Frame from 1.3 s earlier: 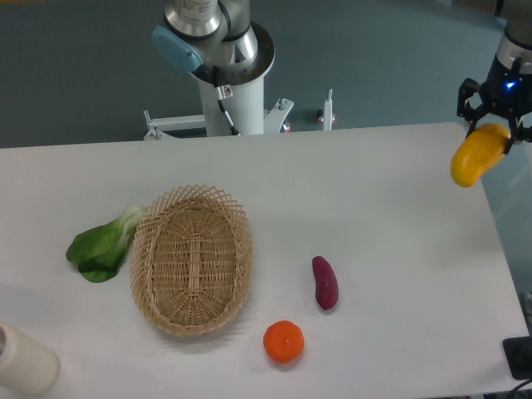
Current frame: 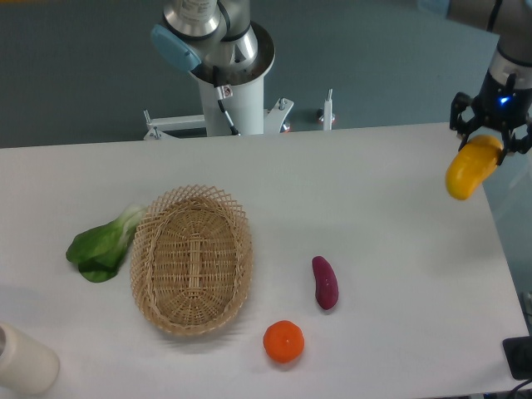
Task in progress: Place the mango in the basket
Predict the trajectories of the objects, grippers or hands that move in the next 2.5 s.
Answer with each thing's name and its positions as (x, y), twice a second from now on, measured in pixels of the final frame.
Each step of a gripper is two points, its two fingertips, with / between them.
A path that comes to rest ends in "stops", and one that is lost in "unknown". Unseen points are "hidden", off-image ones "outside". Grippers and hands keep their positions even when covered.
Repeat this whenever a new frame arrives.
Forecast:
yellow mango: (472, 167) (384, 199) (296, 231) (209, 263) (199, 268) (188, 272)
black robot gripper: (462, 149)/(500, 163) (374, 180)/(411, 193) (286, 211)/(322, 223) (199, 243)/(233, 254) (190, 247)/(222, 258) (181, 251)/(211, 262)

